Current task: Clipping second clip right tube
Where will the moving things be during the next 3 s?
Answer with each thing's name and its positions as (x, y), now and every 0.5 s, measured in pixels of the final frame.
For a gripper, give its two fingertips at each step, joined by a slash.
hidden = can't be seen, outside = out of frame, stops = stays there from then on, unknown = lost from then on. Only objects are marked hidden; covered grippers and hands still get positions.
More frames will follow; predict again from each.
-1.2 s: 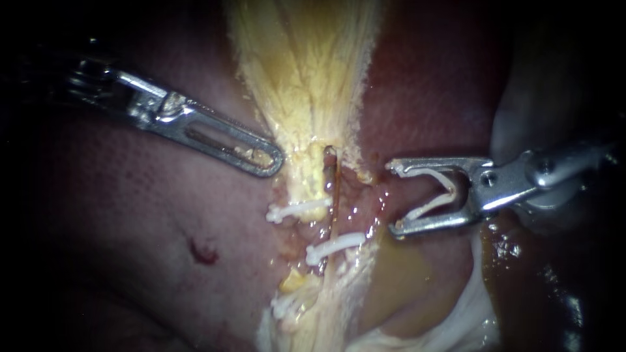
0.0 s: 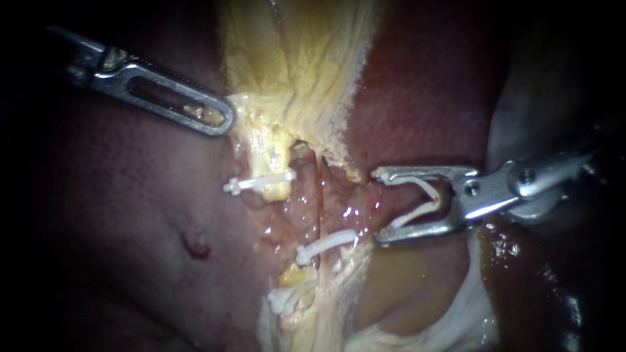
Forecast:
white V-shaped surgical clip: (408, 204) (375, 216) (347, 223) (329, 232) (325, 244) (325, 257) (326, 268)
right gripper: (376, 174)/(377, 240) (346, 191)/(346, 248) (322, 200)/(318, 251) (301, 212)/(301, 262) (292, 229)/(298, 275) (290, 246)/(298, 286) (289, 260)/(298, 295)

